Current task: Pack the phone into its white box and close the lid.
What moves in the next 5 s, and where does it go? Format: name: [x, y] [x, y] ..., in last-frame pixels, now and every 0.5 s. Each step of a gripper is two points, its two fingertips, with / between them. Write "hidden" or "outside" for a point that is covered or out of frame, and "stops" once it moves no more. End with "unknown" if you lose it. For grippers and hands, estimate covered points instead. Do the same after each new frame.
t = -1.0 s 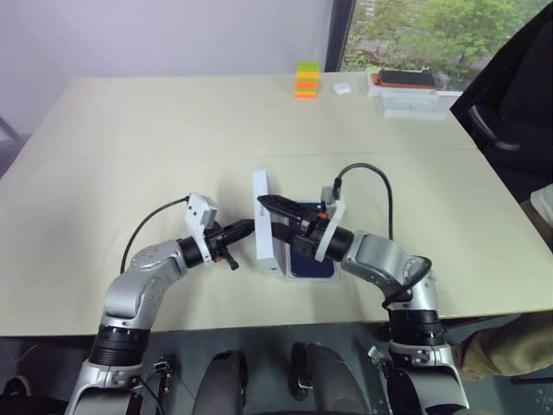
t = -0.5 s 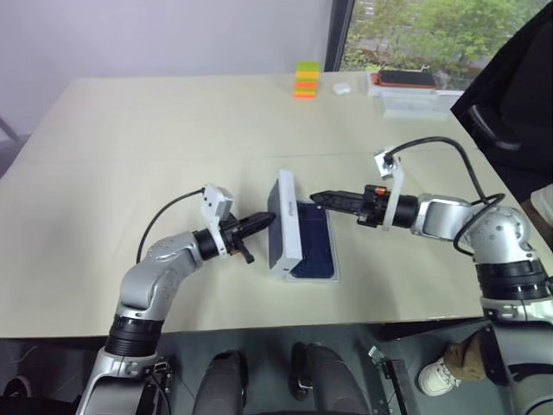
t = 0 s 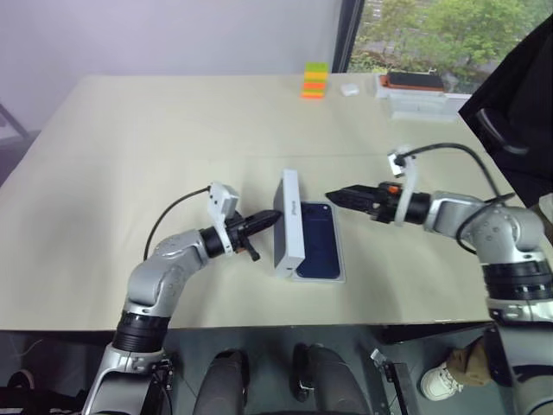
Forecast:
white box lid with phone picture: [289, 224] [289, 228] [290, 232] [289, 233] [301, 235] [321, 236] [324, 238] [321, 238] [321, 238] stops
left gripper: [282, 214]/[280, 212] [269, 209]/[267, 207] [256, 204]/[254, 202] [251, 220]/[250, 218] [272, 231]/[271, 228] [293, 235]/[291, 233] [292, 244]/[290, 241] [283, 239]/[282, 236] [281, 236]/[279, 233] [292, 208]/[290, 206] [297, 214]/[296, 211]
right gripper: [329, 199]/[325, 194] [332, 203]/[332, 195] [336, 208]/[340, 197] [329, 231]/[331, 227] [333, 229]/[335, 226] [347, 240]/[347, 238] [348, 239]/[349, 235] [344, 236]/[345, 233] [342, 229]/[344, 226] [337, 205]/[338, 202] [315, 211]/[316, 209]

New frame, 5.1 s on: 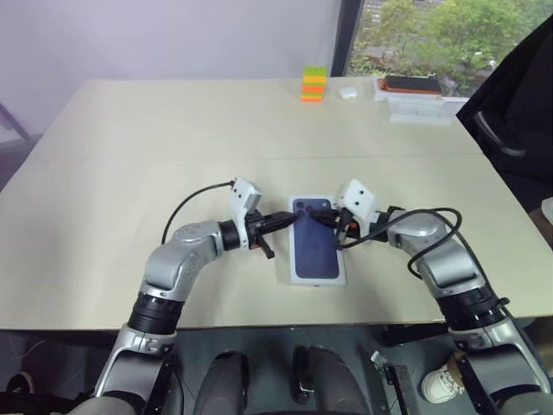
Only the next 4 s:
left gripper: [298, 217]/[296, 214] [287, 226]/[285, 223] [289, 233]/[287, 230] [290, 230]/[288, 227] [291, 227]/[289, 225] [289, 231]/[288, 228] [287, 235]/[286, 232] [287, 244]/[285, 242] [277, 234]/[276, 231]
right gripper: [309, 214]/[311, 212] [323, 213]/[325, 210] [348, 235]/[350, 233] [345, 231]/[346, 228] [341, 227]/[343, 224] [337, 228]/[339, 225] [333, 229]/[335, 226] [332, 242]/[334, 239] [332, 239]/[334, 237]

